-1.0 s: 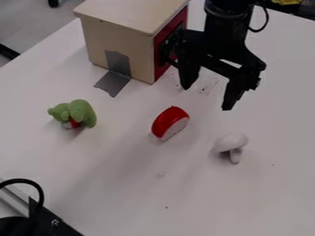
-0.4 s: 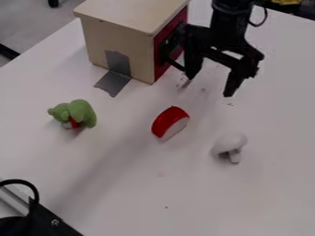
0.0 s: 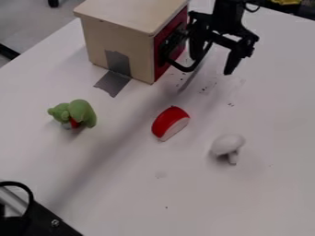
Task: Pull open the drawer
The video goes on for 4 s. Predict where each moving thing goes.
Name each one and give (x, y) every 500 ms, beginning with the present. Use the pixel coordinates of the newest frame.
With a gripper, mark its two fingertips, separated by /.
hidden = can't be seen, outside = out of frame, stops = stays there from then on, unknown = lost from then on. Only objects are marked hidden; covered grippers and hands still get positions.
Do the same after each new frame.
wooden drawer with red front and black handle: (149, 39) (149, 39) (149, 39) (155, 41) (166, 45) (177, 48) (189, 51) (194, 52) (195, 52)
black robot gripper: (194, 60)/(227, 75) (196, 54)/(224, 67) (195, 60)/(211, 68) (203, 65)/(212, 69) (215, 71)/(224, 74) (228, 75)/(237, 78) (244, 74)/(253, 77) (248, 70)/(259, 74) (250, 70)/(260, 73)

